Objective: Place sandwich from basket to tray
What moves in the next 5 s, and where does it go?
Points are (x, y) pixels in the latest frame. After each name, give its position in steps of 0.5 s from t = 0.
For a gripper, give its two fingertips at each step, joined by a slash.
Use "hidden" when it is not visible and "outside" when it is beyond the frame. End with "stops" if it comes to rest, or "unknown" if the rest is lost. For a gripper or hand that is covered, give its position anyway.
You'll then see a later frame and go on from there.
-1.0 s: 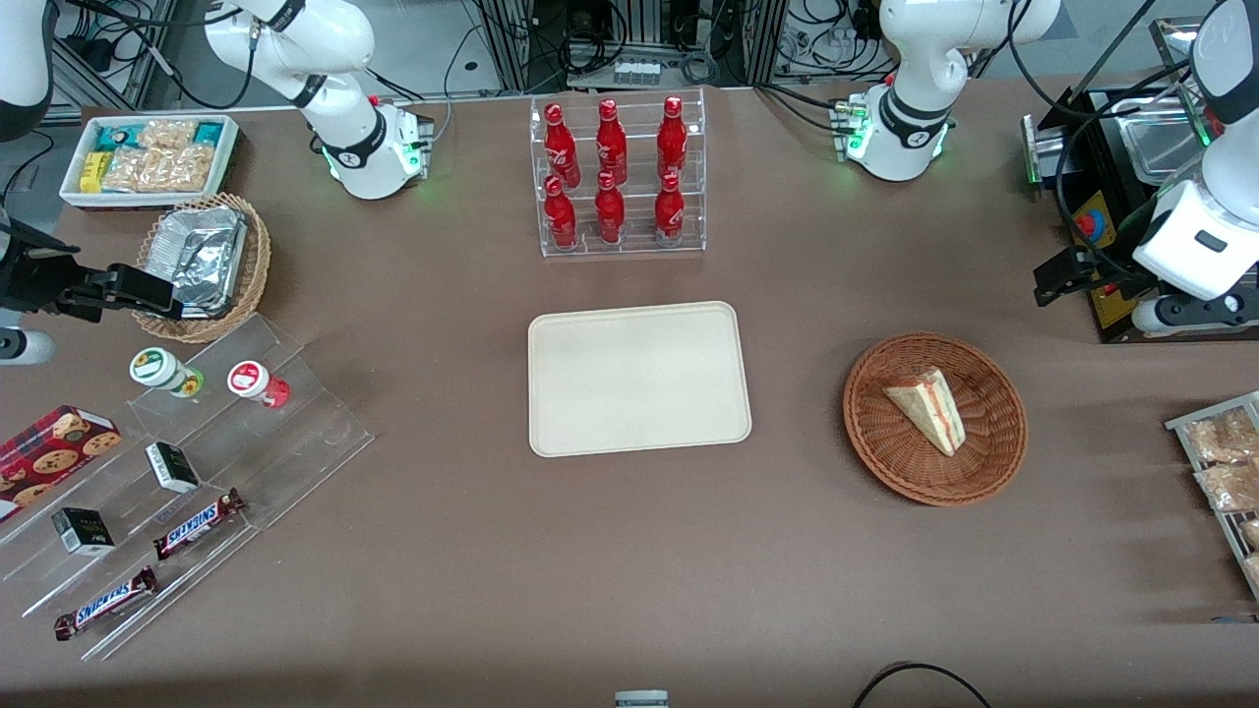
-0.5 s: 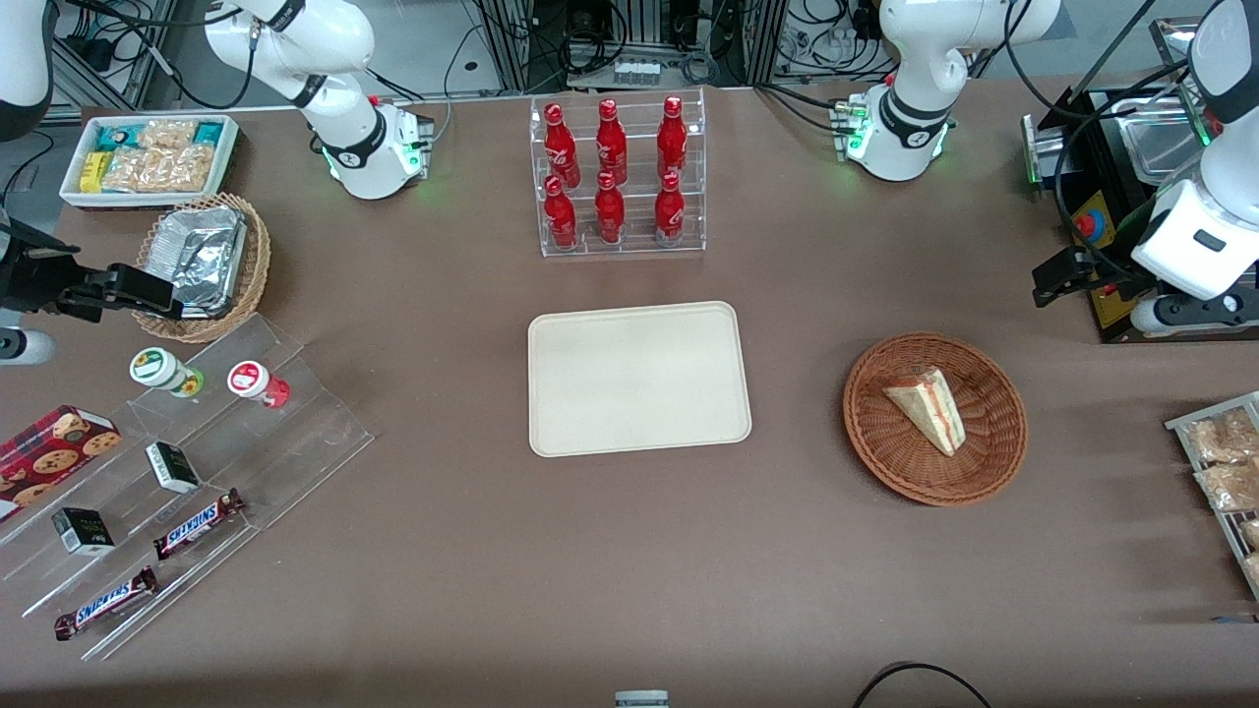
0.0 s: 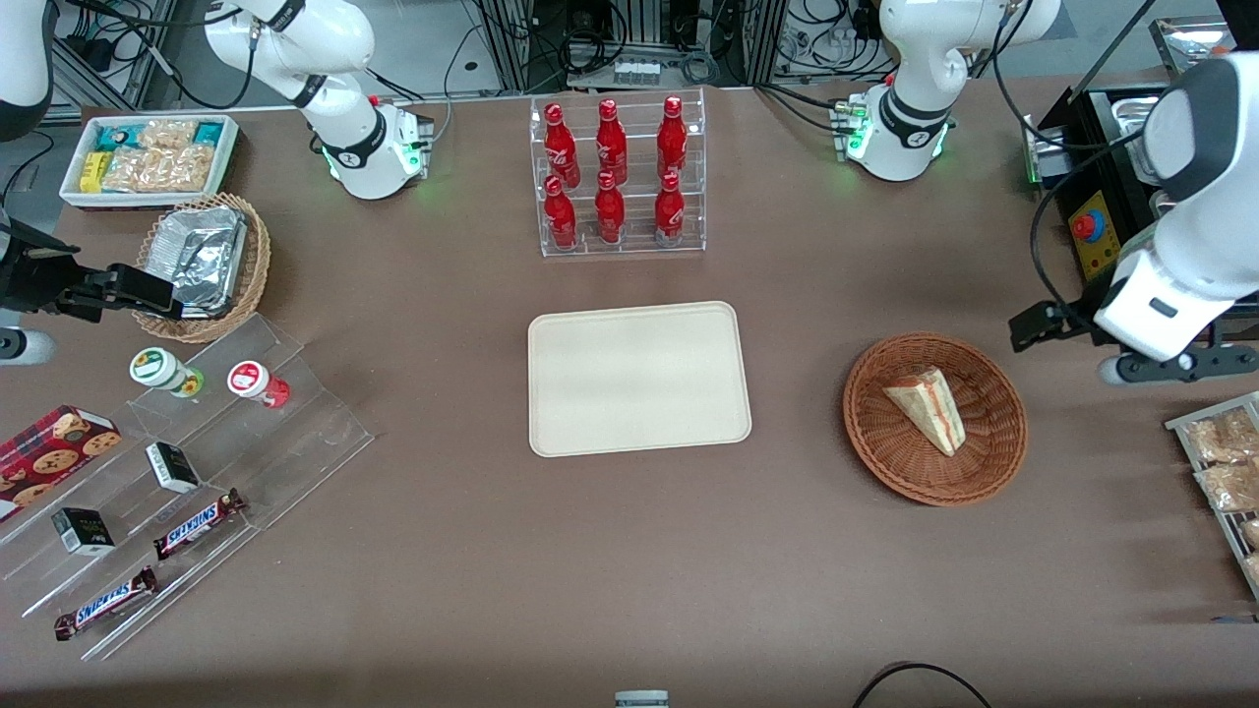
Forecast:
triangular sandwich: (929, 407) (929, 407) (929, 407) (929, 407) (929, 407) (929, 411) (938, 415) (890, 423) (782, 431) (693, 425) (643, 399)
gripper: (1017, 347)/(1089, 339) (975, 386)/(1032, 365) (929, 404)/(977, 378) (911, 404)/(956, 379) (907, 404)/(950, 379) (916, 406)/(933, 395) (933, 404)/(944, 397) (897, 401)/(906, 397) (768, 400)/(778, 397) (681, 397)/(690, 396) (636, 376)/(645, 375)

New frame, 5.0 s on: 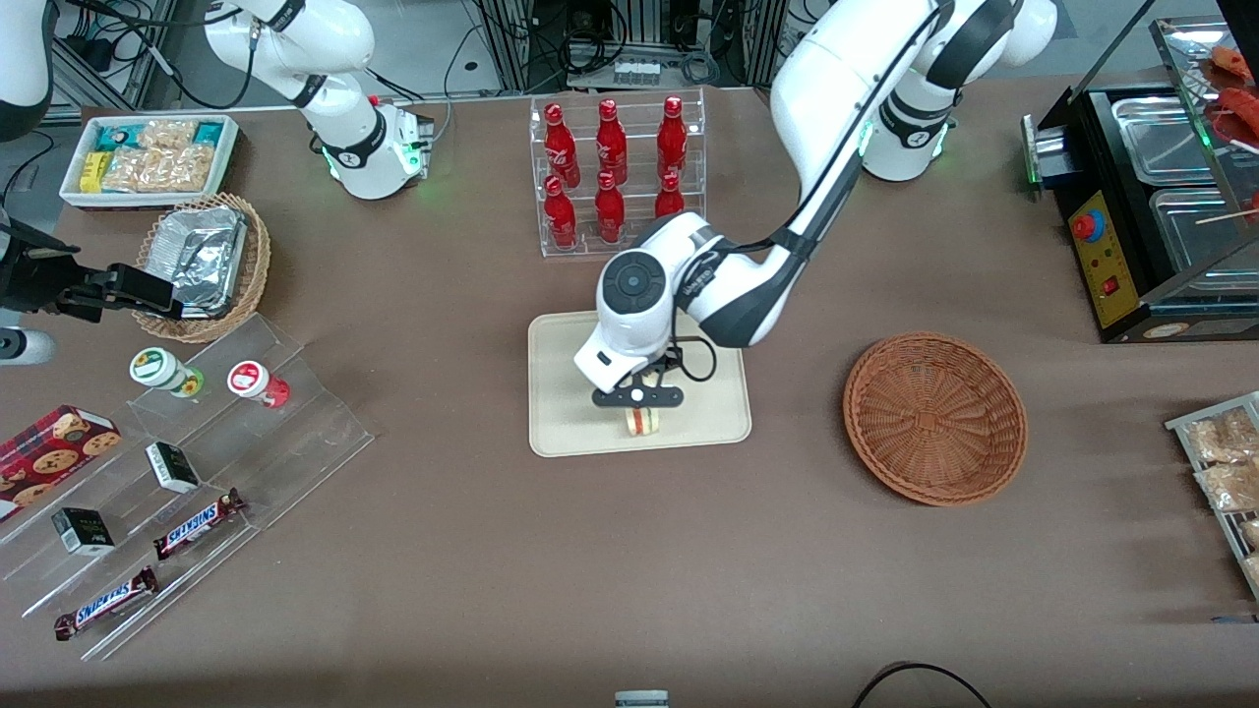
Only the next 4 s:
gripper: (635, 374)/(644, 374) (628, 369)/(641, 370) (609, 372)/(656, 374) (642, 376)/(702, 369) (758, 378)/(824, 361) (909, 347)/(980, 334) (982, 335)/(1056, 327) (1029, 321)/(1107, 315) (1028, 307)/(1108, 303)

